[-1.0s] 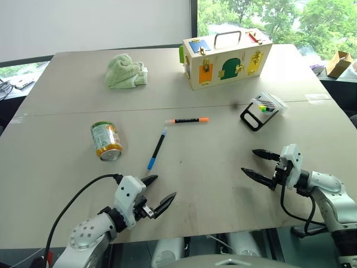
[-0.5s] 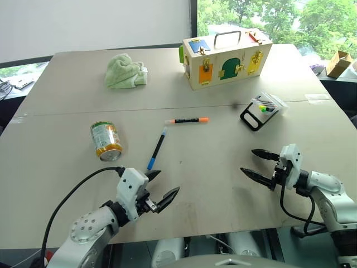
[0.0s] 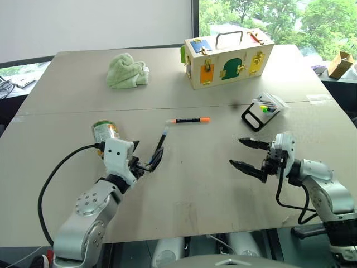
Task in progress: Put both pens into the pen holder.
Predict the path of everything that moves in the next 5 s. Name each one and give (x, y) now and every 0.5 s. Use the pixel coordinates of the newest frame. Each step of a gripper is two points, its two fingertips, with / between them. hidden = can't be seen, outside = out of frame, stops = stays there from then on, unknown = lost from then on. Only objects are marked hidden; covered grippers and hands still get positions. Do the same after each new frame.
black pen with blue cap: (158, 149) (158, 149) (175, 149) (195, 145) (197, 144) (222, 107) (251, 96) (264, 95) (267, 99) stops
left gripper: (139, 141)/(163, 147) (139, 160)/(163, 164) (163, 162)/(168, 164) (182, 162)/(185, 165) (183, 164)/(187, 166) (173, 146)/(187, 156) (184, 135)/(197, 151) (185, 132)/(198, 149) (186, 132)/(199, 149) (181, 125)/(195, 140) (176, 110)/(187, 121)
right gripper: (238, 140)/(229, 161) (235, 137)/(225, 159) (229, 138)/(219, 155) (212, 139)/(202, 145) (195, 135)/(191, 136) (220, 100)/(215, 103) (245, 88)/(242, 94) (257, 85)/(254, 93) (261, 87)/(257, 97) (256, 74)/(242, 102) (237, 141)/(226, 161)

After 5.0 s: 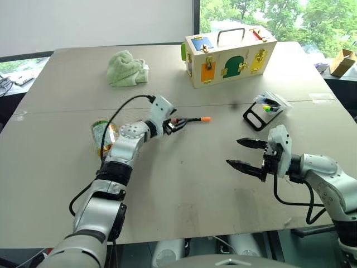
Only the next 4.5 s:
black pen with orange cap: (187, 121) (190, 117) (201, 118) (214, 113) (217, 112) (241, 99) (264, 88) (266, 94) (267, 99) (268, 102)
left gripper: (176, 110)/(187, 121) (184, 120)/(189, 127) (190, 126)/(193, 129) (200, 127)/(203, 131) (202, 127)/(207, 133) (192, 118)/(199, 130) (188, 112)/(196, 128) (194, 107)/(203, 124) (189, 115)/(198, 130) (175, 139)/(186, 151)
right gripper: (237, 141)/(226, 161) (243, 137)/(230, 157) (235, 122)/(223, 138) (222, 104)/(214, 111) (217, 101)/(213, 104) (238, 87)/(234, 92) (255, 78)/(252, 85) (252, 87)/(248, 98) (241, 99)/(235, 119) (229, 131)/(221, 155)

